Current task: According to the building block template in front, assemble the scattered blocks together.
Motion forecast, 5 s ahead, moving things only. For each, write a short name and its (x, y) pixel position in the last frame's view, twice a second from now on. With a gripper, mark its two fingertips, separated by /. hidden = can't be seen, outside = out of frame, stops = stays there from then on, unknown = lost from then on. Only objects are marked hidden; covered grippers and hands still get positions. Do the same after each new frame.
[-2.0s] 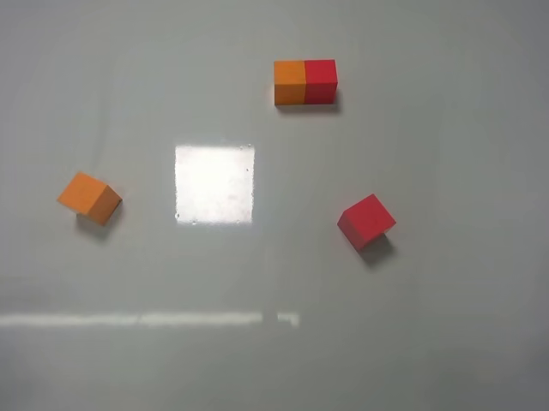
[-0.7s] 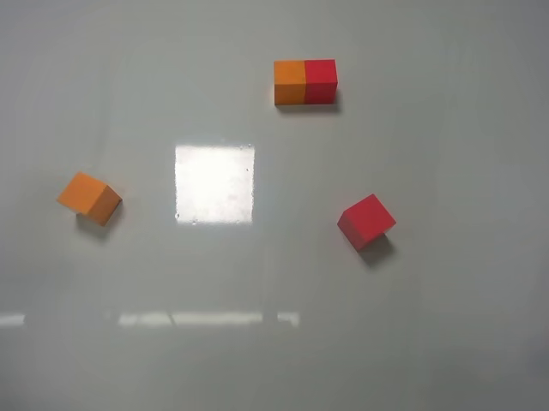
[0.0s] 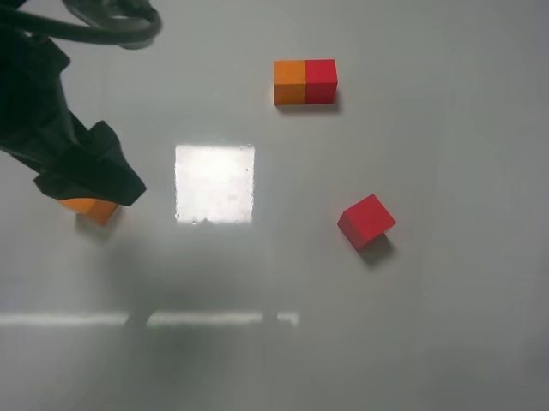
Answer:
red cube: (366, 222) (366, 222) (366, 222) (366, 222) (347, 220) (267, 211) (186, 202) (152, 196) (140, 193) (131, 196) (123, 201)
black robot gripper: (130, 203)/(144, 188) (309, 222)/(329, 193) (369, 236)/(375, 201) (375, 235)/(365, 204) (361, 233)/(338, 203) (280, 229)/(258, 195) (199, 224)/(178, 187) (161, 219)/(147, 181) (143, 215)/(140, 177) (132, 218)/(133, 179) (125, 224)/(127, 185)

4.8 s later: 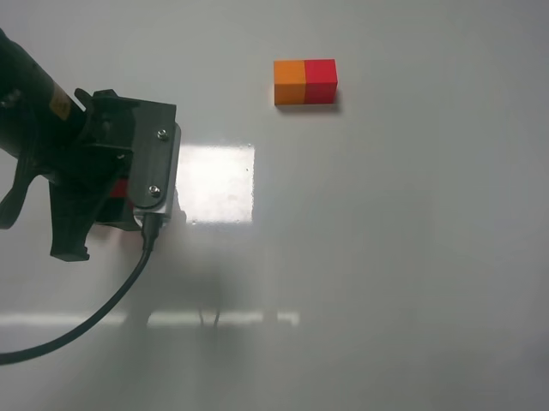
red cube: (126, 202) (119, 200) (119, 198) (119, 200) (116, 202) (112, 202) (112, 203) (114, 204) (121, 204) (134, 202) (154, 197)
orange cube: hidden hidden (75, 195) hidden hidden (75, 198) (77, 202) (79, 207) (86, 209) (99, 206) (119, 200)
black robot gripper: (128, 225)/(130, 186) (121, 222)/(123, 183) (123, 219)/(124, 181) (120, 225)/(121, 177) (107, 233)/(110, 175) (92, 239)/(96, 174) (88, 236)/(88, 179) (91, 229)/(83, 188) (98, 228)/(86, 189) (111, 225)/(101, 187) (131, 219)/(122, 182)

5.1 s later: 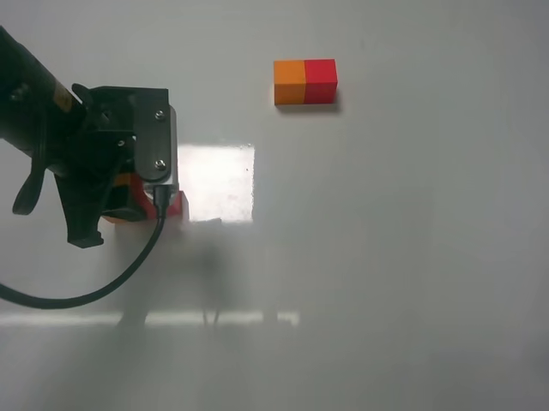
red cube: (157, 196) (205, 185) (269, 179) (309, 179) (319, 181) stops
orange cube: (122, 199) (170, 188) (234, 180) (273, 180) (282, 181) hidden hidden (283, 182) stops
black robot gripper: (134, 218)/(125, 181) (182, 206)/(173, 169) (244, 200)/(238, 163) (284, 200)/(280, 163) (295, 202)/(290, 164) (299, 209)/(292, 159) (306, 202)/(296, 147) (225, 111)/(233, 73) outside outside outside

